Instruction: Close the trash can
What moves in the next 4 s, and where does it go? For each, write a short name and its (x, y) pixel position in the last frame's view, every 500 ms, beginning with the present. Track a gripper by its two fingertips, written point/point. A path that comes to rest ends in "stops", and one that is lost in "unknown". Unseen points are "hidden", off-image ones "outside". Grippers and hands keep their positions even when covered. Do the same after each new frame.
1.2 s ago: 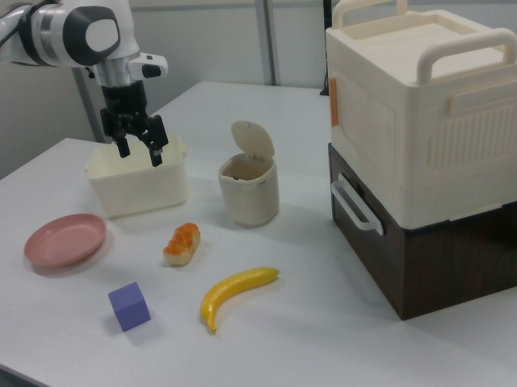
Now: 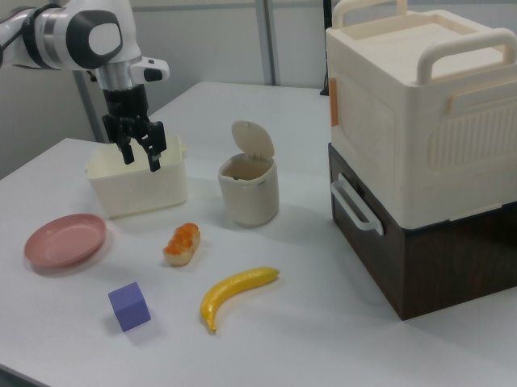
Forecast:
beige trash can lid: (253, 140) (253, 140) (253, 140) (253, 140) (253, 140) (250, 151) (248, 164) stops
gripper: (157, 169)/(132, 162) (149, 171)/(145, 170) (195, 130)/(195, 130) (238, 102)/(238, 102) (254, 114)/(254, 113) (248, 141)/(248, 141) (238, 169)/(237, 169) (237, 166)/(237, 166) (200, 149)/(196, 149)

